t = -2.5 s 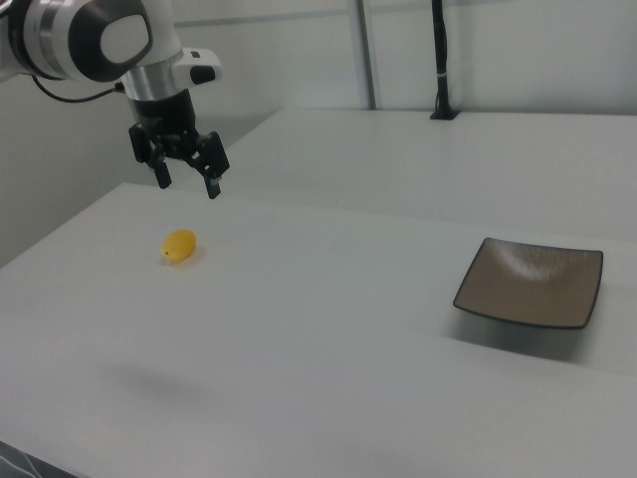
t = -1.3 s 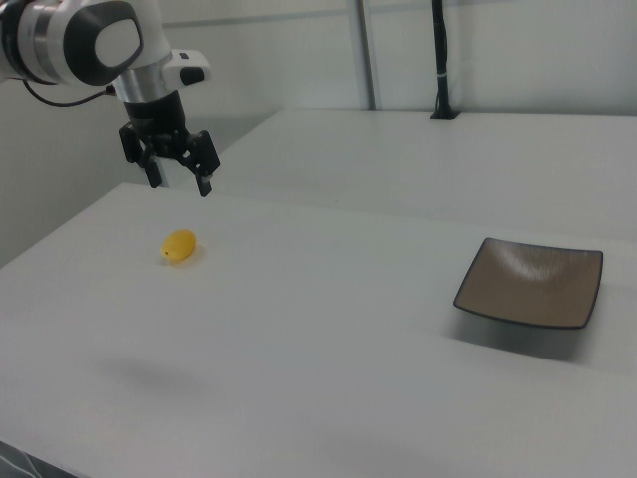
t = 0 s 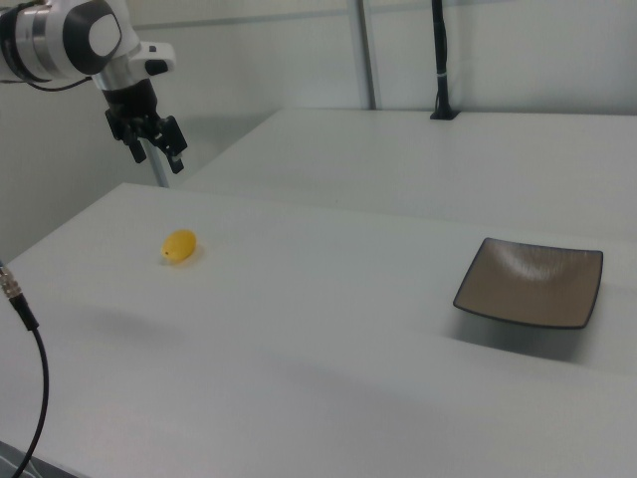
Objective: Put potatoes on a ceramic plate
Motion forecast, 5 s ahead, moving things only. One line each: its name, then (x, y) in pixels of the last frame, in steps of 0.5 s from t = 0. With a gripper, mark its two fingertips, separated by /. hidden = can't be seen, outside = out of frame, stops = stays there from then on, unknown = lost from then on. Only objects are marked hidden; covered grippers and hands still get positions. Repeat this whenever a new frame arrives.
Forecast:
yellow potato: (179, 246) (179, 246) (179, 246) (179, 246) (179, 246) (179, 246) (179, 247) (179, 248) (185, 216) (192, 178) (218, 173)
gripper: (179, 171)/(145, 161) (176, 174)/(146, 162) (176, 197)/(149, 185) (182, 221)/(156, 209) (187, 238)/(161, 226) (188, 239)/(161, 228) (190, 251)/(164, 241) (189, 251)/(171, 245) (193, 229)/(175, 223) (204, 181)/(186, 176) (221, 166)/(195, 165)

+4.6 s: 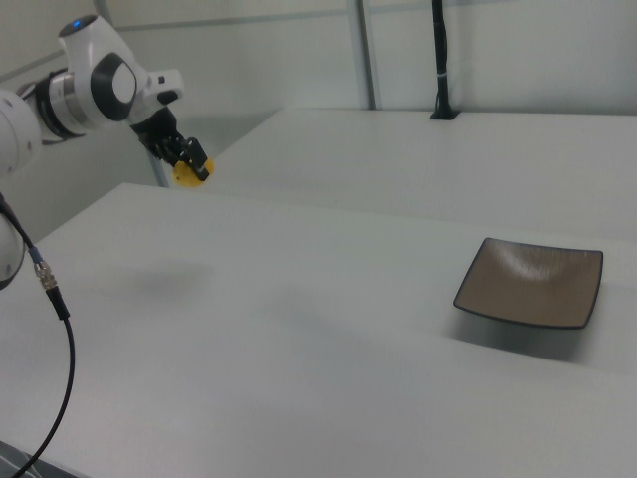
yellow potato: (193, 171) (224, 174) (265, 180) (351, 203) (413, 231) (474, 260) (520, 274) (557, 281) (530, 277) (514, 275) (514, 275)
gripper: (205, 177)/(186, 172) (227, 167)/(200, 166) (282, 184)/(252, 186) (381, 210)/(349, 209) (459, 242)/(427, 241) (507, 262)/(476, 260) (519, 274)/(487, 273) (529, 266)/(482, 266) (500, 230)/(450, 231) (378, 207)/(326, 203) (253, 189)/(209, 178)

